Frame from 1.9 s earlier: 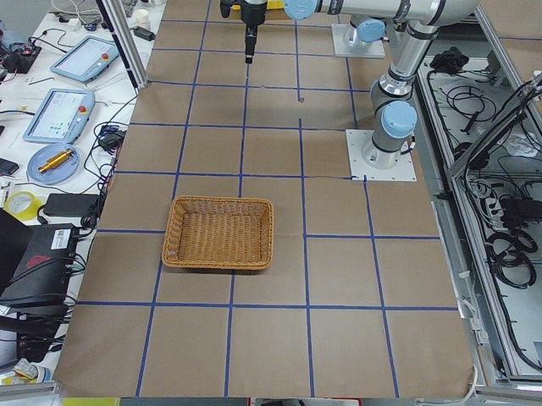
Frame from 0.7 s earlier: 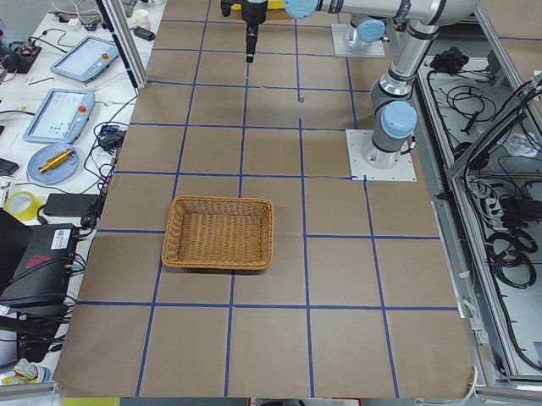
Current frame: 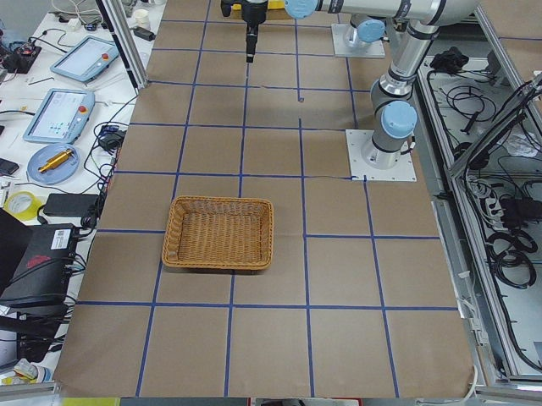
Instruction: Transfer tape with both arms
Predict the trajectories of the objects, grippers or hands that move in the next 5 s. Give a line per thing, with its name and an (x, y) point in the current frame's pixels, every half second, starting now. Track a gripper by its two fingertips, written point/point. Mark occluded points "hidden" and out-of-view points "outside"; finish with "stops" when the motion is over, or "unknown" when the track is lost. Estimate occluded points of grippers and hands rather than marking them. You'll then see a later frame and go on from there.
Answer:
robot's right gripper: outside outside outside outside outside outside outside outside outside outside (252, 12)/(252, 9)

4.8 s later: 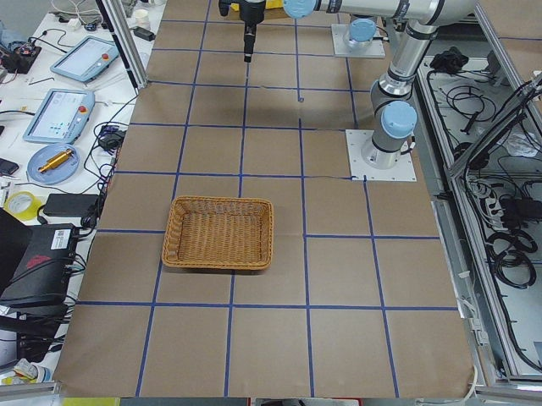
yellow tape roll: hidden (246, 40) (247, 55) (248, 75) (248, 79) (248, 81) (248, 81) (248, 81) (248, 81) (247, 82) (239, 85)
robot's left gripper: (248, 63)/(249, 47) (248, 63)/(249, 47) (247, 63)/(249, 47) (248, 64)/(249, 48) (248, 63)/(249, 47) (248, 65)/(249, 49) (244, 74)/(246, 58) (242, 84)/(243, 67) (242, 89)/(244, 73) (244, 94)/(246, 79) (245, 92)/(246, 85)
robot's right gripper: (254, 1)/outside (248, 35)/(248, 32) (246, 70)/(247, 67) (246, 87)/(248, 84) (245, 88)/(248, 80) (242, 65)/(248, 54) (248, 28)/(252, 17) (259, 4)/outside outside stops

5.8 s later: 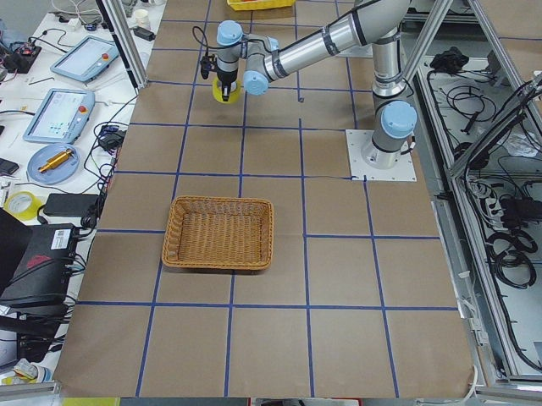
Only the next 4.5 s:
yellow tape roll: (226, 90) (221, 134) (216, 178) (212, 213) (215, 220) stops
robot's left gripper: (225, 102)/(225, 98) (203, 130)/(204, 125) (201, 191)/(203, 186) (206, 231)/(208, 225) (208, 235)/(210, 229) (200, 208)/(208, 186) (209, 108)/(212, 89) (233, 62)/(236, 46) (241, 69)/(241, 52) (246, 70)/(245, 53)

